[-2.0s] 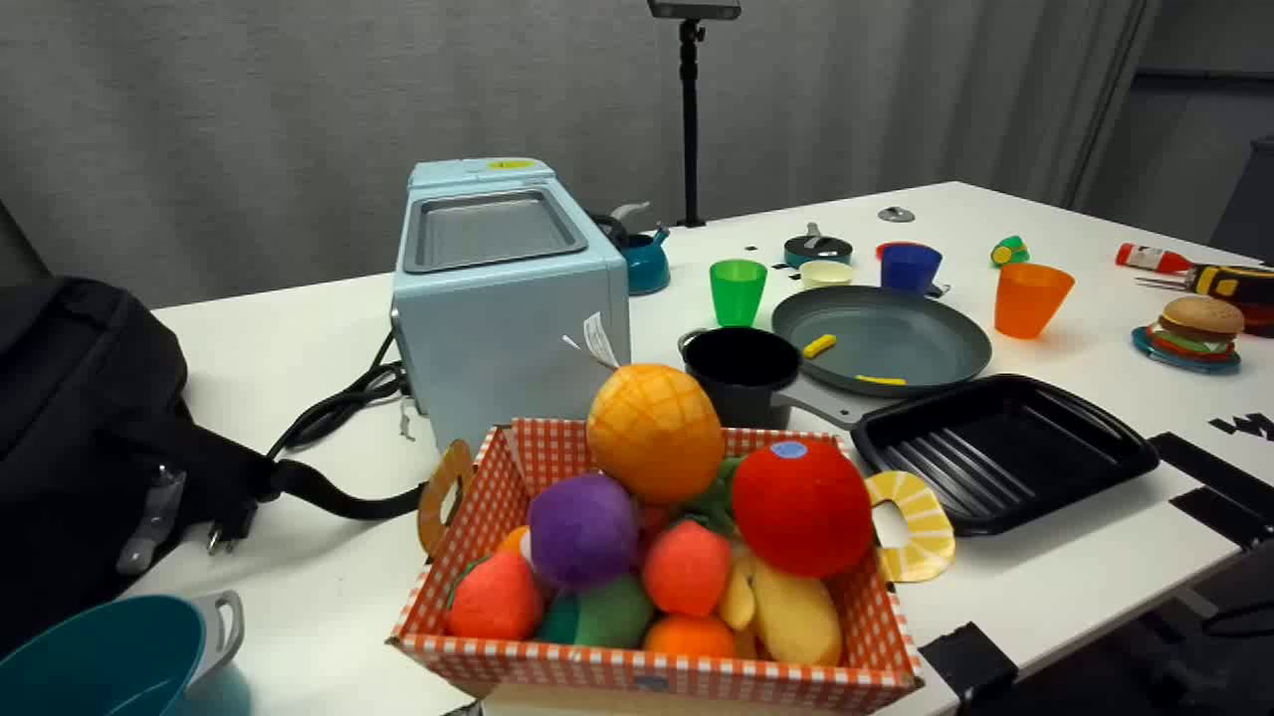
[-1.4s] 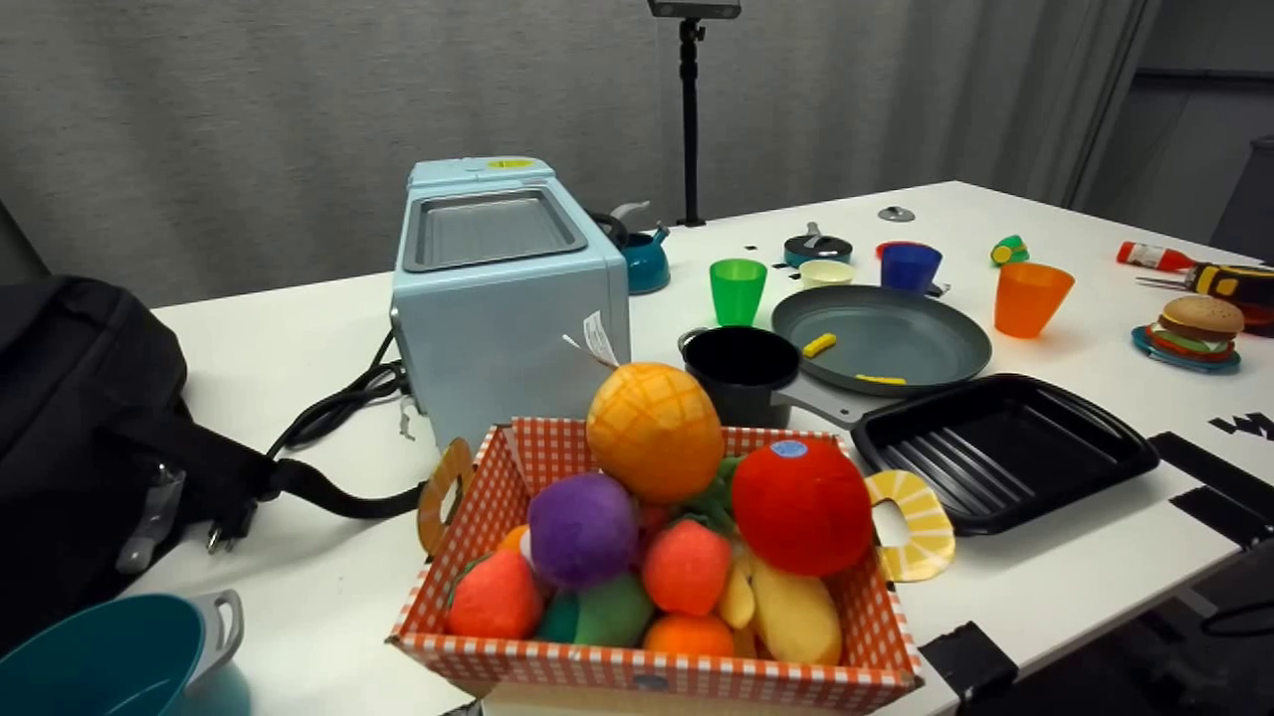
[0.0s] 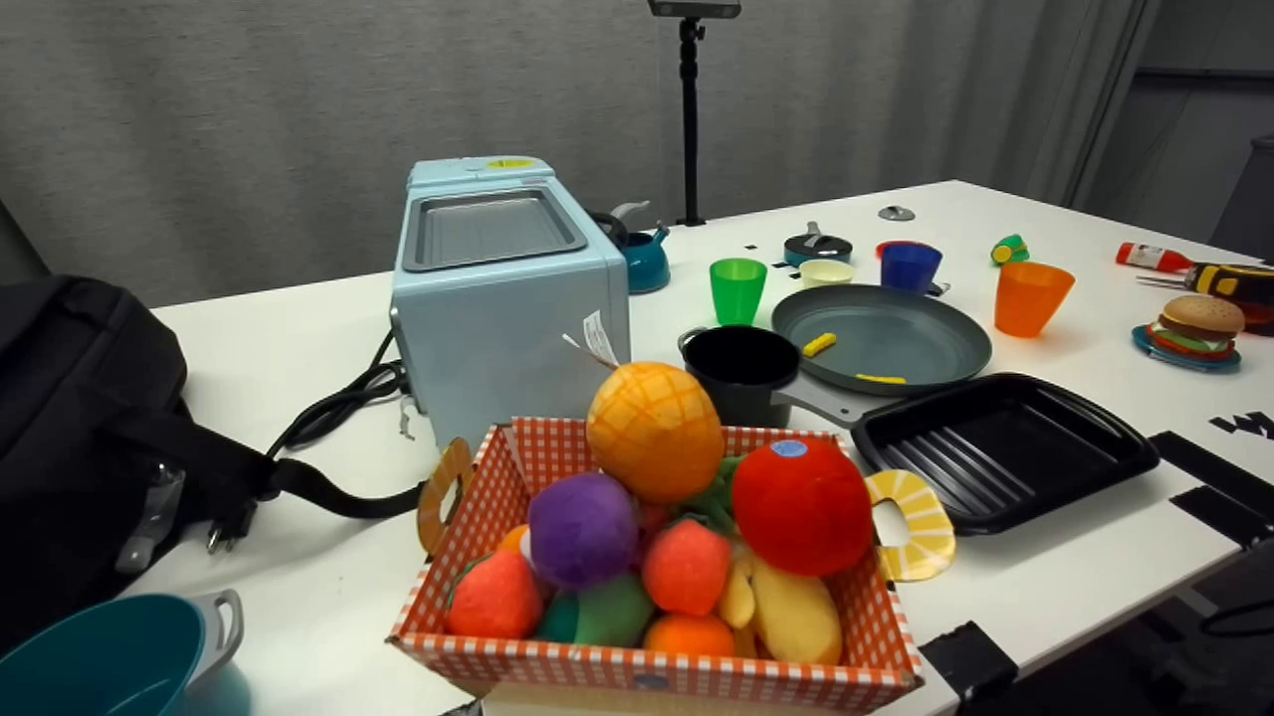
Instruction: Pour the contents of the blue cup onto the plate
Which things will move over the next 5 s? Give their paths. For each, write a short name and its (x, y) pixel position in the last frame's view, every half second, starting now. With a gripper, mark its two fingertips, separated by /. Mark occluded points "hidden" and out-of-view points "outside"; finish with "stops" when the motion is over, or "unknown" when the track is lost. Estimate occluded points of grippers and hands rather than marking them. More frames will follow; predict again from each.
gripper: outside outside (1216, 58)/(1156, 71) (1198, 58)/(1137, 71) (1190, 71)/(1127, 83) (1111, 105)/(1043, 112) (1026, 147)/(962, 156) (988, 185)/(923, 194) (987, 188)/(922, 197) (978, 205)/(915, 215) (954, 224)/(893, 235)

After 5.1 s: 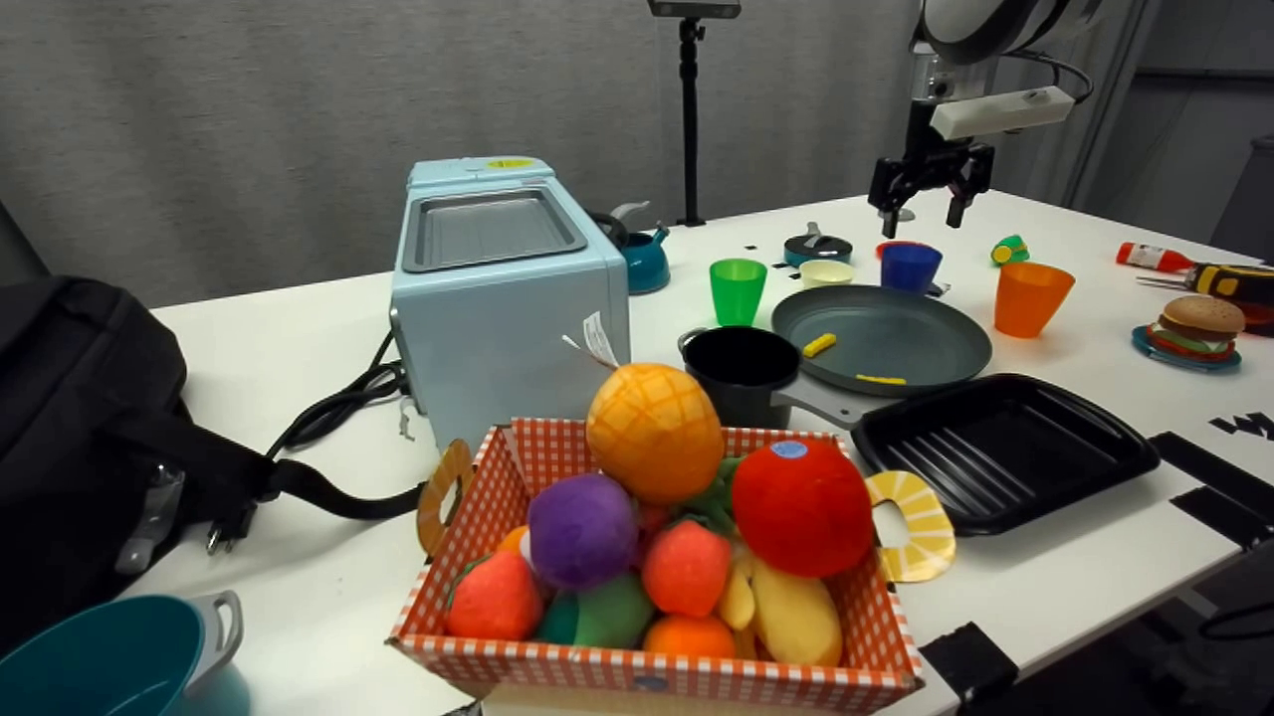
blue plastic cup: (908, 273) (908, 273) (910, 273) (905, 272) (894, 259) (880, 230) (866, 201) (847, 208) (853, 197) (861, 184) (868, 165)
gripper: (951, 227)/(891, 238) (941, 243)/(881, 255) (941, 246)/(882, 257) (930, 257)/(870, 267) (920, 263)/(872, 270) (912, 247)/(864, 252) (888, 191)/(841, 194) (863, 196)/(820, 202) (857, 207)/(816, 213) (869, 201)/(828, 203) (887, 148)/(847, 143)

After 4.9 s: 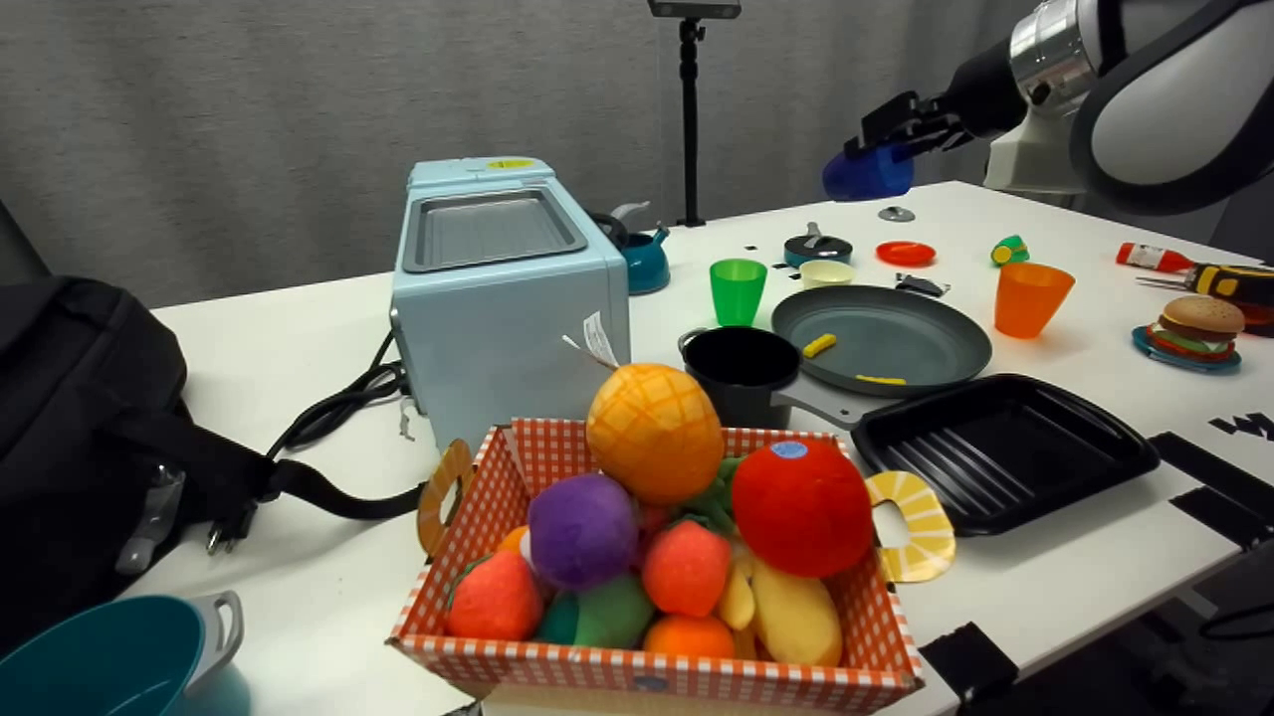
blue plastic cup: (868, 173) (871, 112) (874, 52) (874, 0) hidden hidden (884, 4) (886, 43) (888, 124) (886, 186) (890, 234)
yellow toy fry: hidden hidden hidden hidden (855, 302) (820, 328) stops
yellow toy fry: hidden hidden hidden hidden (878, 107) (852, 368) stops
yellow toy fry: hidden hidden hidden hidden (907, 55) (984, 312) (985, 328) stops
gripper: (885, 156)/(845, 153) (898, 92)/(859, 83) (899, 34)/(861, 17) outside outside outside outside (908, 36)/(871, 4) (918, 140)/(874, 120) (915, 196)/(866, 185) (915, 230)/(865, 224)

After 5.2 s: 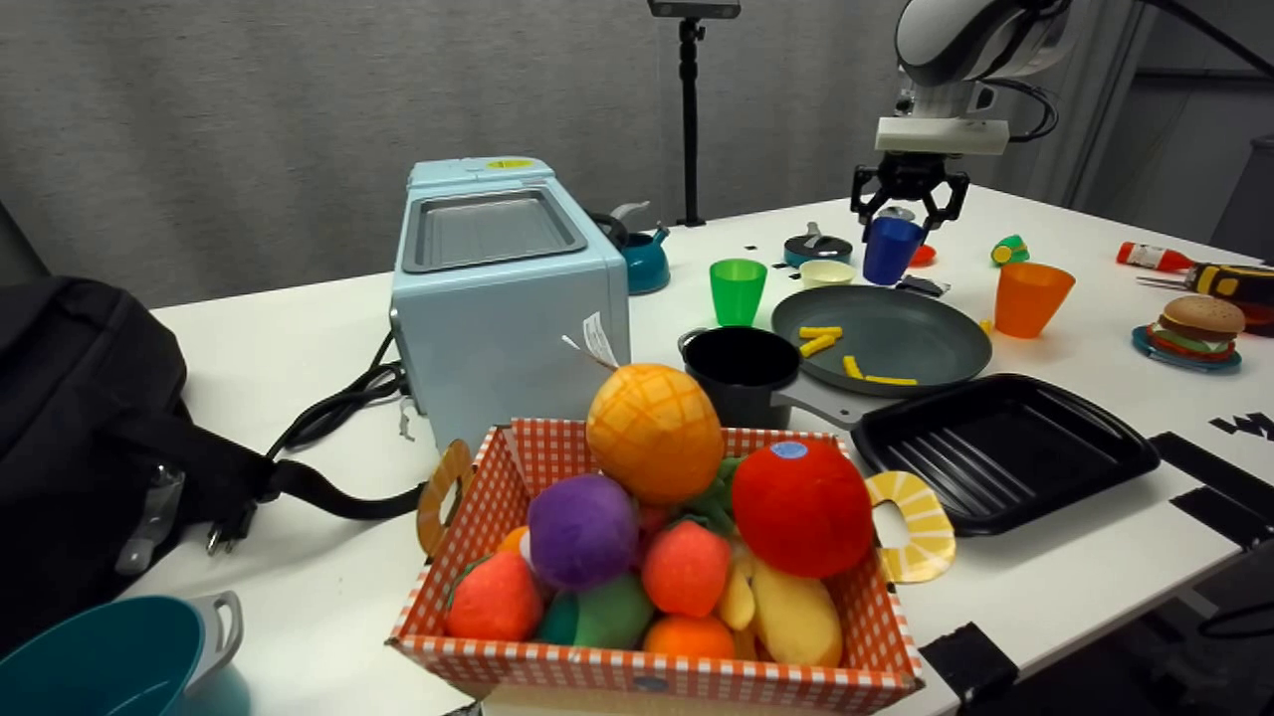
gripper: (917, 246)/(867, 242) (923, 252)/(860, 249) (919, 239)/(856, 236) (901, 184)/(839, 177) (898, 176)/(837, 171) (921, 193)/(864, 194) (959, 194)/(908, 200) stops

